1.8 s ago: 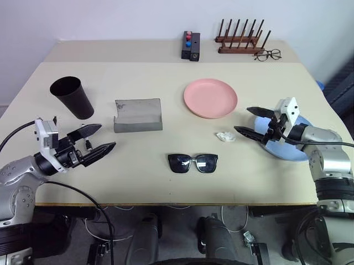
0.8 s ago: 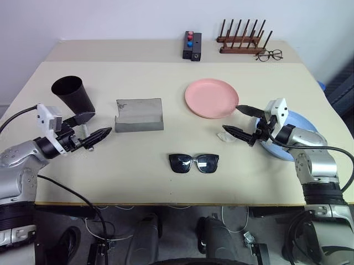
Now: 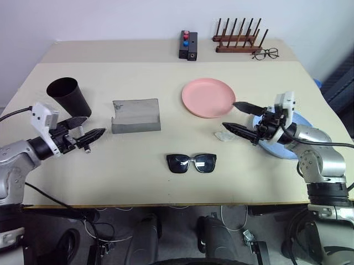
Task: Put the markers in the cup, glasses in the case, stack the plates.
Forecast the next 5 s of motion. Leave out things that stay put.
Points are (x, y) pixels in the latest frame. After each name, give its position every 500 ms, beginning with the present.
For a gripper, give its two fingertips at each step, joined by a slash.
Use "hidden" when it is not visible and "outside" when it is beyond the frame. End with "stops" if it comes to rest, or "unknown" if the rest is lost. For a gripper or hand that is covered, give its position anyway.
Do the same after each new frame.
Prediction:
black marker with red cap: hidden (50, 134) (50, 134) (50, 134) (49, 134) (51, 133) (40, 100) (24, 60) (13, 26) (39, 40) (47, 53)
left gripper: (88, 118)/(106, 129) (53, 127)/(75, 125) (48, 131)/(68, 130) (42, 136)/(61, 135) (46, 139)/(54, 138) (50, 137)/(54, 136) (39, 104)/(43, 103) (25, 64)/(29, 63) (14, 29)/(19, 29) (40, 48)/(46, 47) (48, 61)/(53, 61)
right gripper: (232, 104)/(222, 123) (226, 99)/(218, 124) (225, 97)/(216, 123) (223, 94)/(214, 121) (225, 90)/(216, 117) (226, 89)/(216, 116) (225, 88)/(215, 116) (224, 88)/(215, 116) (223, 87)/(214, 115) (224, 87)/(214, 114) (232, 96)/(222, 123)

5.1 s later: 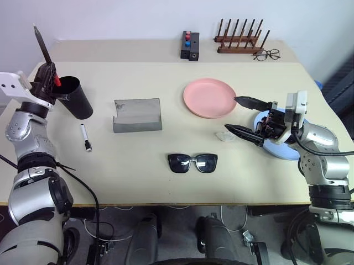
black marker with red cap: (47, 56) (56, 68) hidden hidden hidden hidden hidden hidden hidden hidden hidden
white marker with black cap: (86, 138) (86, 138) (86, 138) (86, 138) (86, 138) (86, 138) (86, 138) (88, 137) (81, 129) (66, 87) (57, 72)
left gripper: (49, 63)/(54, 63) (45, 69)/(56, 70) (42, 73)/(62, 75) (45, 86)/(70, 87) (56, 125)/(75, 122) (66, 126)/(83, 126) (75, 130)/(87, 129) (82, 132)/(88, 131) (78, 119)/(82, 120) (60, 74)/(64, 76) (51, 59)/(55, 60)
right gripper: (234, 98)/(224, 125) (234, 95)/(223, 122) (233, 95)/(222, 122) (233, 96)/(223, 123) (228, 94)/(219, 121) (227, 96)/(217, 123) (228, 97)/(217, 123) (228, 97)/(217, 123) (228, 95)/(217, 121) stops

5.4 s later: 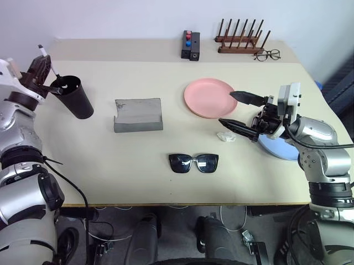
white marker with black cap: (52, 67) (69, 87) (70, 91) stops
grey glasses case: (138, 115) (138, 115) (138, 115) (138, 115) (138, 115) (138, 115) (139, 115) (125, 134) (123, 154) (128, 168) (128, 168)
left gripper: (45, 55)/(50, 56) (35, 59)/(60, 62) (53, 44)/(79, 54) (127, 79)/(142, 96) (142, 113)/(151, 130) (145, 118)/(150, 128) (147, 123)/(150, 126) (133, 145)/(135, 149) (130, 164)/(132, 172) (138, 176)/(137, 192) (156, 163)/(152, 186)
right gripper: (229, 93)/(218, 119) (232, 94)/(220, 119) (232, 94)/(221, 119) (233, 93)/(223, 120) (236, 97)/(225, 123) (237, 96)/(225, 122) (237, 96)/(225, 121) (237, 96)/(225, 122) (237, 97)/(225, 123) (237, 97)/(225, 124) (244, 103)/(231, 130)

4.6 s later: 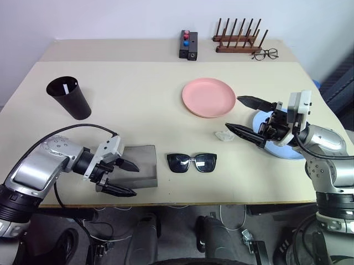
black sunglasses: (192, 163) (192, 163) (192, 163) (193, 163) (193, 165) (194, 167) (194, 166) (192, 156) (189, 146) (174, 133) (140, 145)
left gripper: (139, 171)/(137, 194) (160, 162)/(156, 184) (181, 153)/(175, 174) (197, 150)/(190, 170) (196, 153)/(191, 172) (196, 156)/(192, 174) (197, 157)/(193, 174) (194, 148)/(192, 160) (191, 139)/(191, 146) (175, 129)/(176, 132) (141, 138)/(142, 142)
right gripper: (237, 98)/(225, 124) (246, 105)/(233, 132) (255, 111)/(240, 140) (261, 114)/(245, 143) (262, 113)/(245, 141) (263, 111)/(245, 140) (263, 110)/(245, 138) (262, 109)/(245, 137) (262, 109)/(244, 136) (261, 108)/(243, 136) (256, 109)/(240, 137)

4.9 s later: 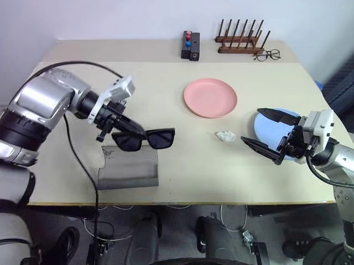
grey glasses case: (128, 168) (128, 168) (129, 170) (130, 172) (130, 172) (130, 172) (129, 172) (129, 172) (129, 172) (129, 173) (129, 177)
black sunglasses: (144, 140) (123, 164) (128, 174) (131, 175) stops
left gripper: (145, 132)/(146, 136) (127, 160)/(127, 163) (131, 170)/(132, 174) (135, 173)/(136, 177) (135, 171)/(133, 180) (135, 169)/(131, 184) (132, 158)/(128, 176) (126, 139)/(124, 156) (123, 135)/(123, 144) (123, 147)/(124, 150) (125, 162)/(126, 165)
right gripper: (257, 109)/(240, 137) (254, 110)/(239, 137) (254, 111)/(239, 139) (254, 110)/(239, 138) (250, 112)/(237, 141) (247, 115)/(234, 145) (245, 115)/(233, 146) (239, 118)/(229, 149) (234, 121)/(225, 152) stops

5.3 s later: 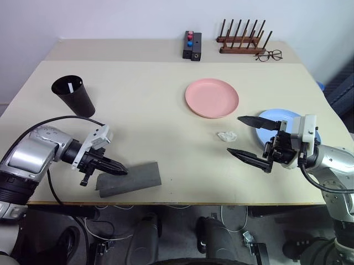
blue plate: (287, 135) (287, 135) (287, 135) (287, 135) (287, 135) (288, 132) (280, 114) (229, 86) (207, 95) stops
left gripper: (127, 171)/(128, 173) (128, 169)/(128, 172) (132, 127)/(135, 135) (144, 91)/(150, 106) (156, 86)/(162, 106) (160, 95)/(164, 118) (153, 102)/(158, 124) (144, 95)/(153, 115) (140, 98)/(149, 118) (144, 99)/(153, 120) (148, 101)/(155, 122)
right gripper: (237, 118)/(226, 149) (238, 116)/(227, 147) (241, 108)/(226, 133) (248, 102)/(230, 121) (262, 117)/(243, 131) (276, 143)/(264, 153) (266, 120)/(261, 124) (218, 98)/(214, 103) (203, 106)/(197, 116) (218, 116)/(208, 127) (231, 124)/(217, 136)

